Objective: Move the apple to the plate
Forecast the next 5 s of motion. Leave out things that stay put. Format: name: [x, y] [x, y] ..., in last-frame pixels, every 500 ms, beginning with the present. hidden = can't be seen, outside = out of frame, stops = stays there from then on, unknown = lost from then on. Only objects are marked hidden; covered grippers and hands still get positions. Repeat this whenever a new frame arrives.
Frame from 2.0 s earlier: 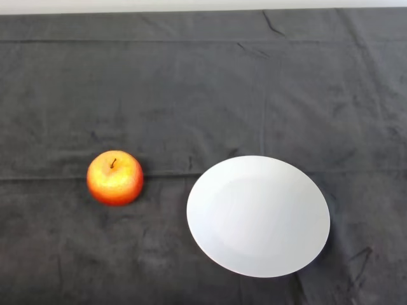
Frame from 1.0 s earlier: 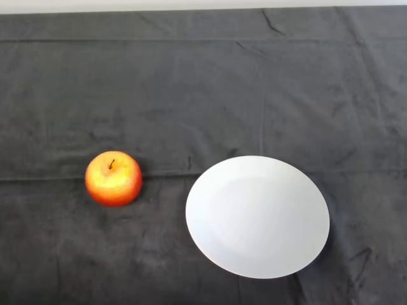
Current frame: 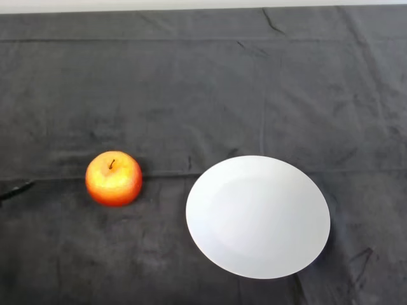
red and yellow apple: [114, 179] [114, 179] [114, 179] [114, 179] [121, 181] [125, 195] [138, 173] [177, 168] [223, 198] [236, 217] [256, 210]
robot's left hand: outside [28, 156] [80, 169] [106, 178] [128, 187] [144, 203] [158, 180] [200, 178] [242, 210] [251, 227] [232, 197]

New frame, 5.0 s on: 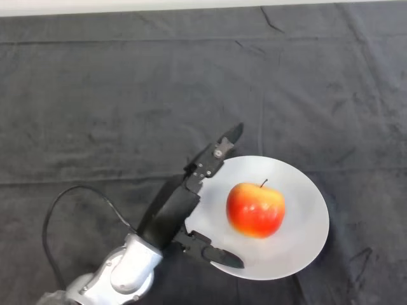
red and yellow apple: [256, 210] [275, 198] [289, 191] [276, 200] [282, 199] [289, 195] [286, 201] [286, 201] [284, 194] stops
robot's left hand: [232, 197] [190, 181] [160, 168] [123, 158] [59, 147] outside outside outside outside outside outside

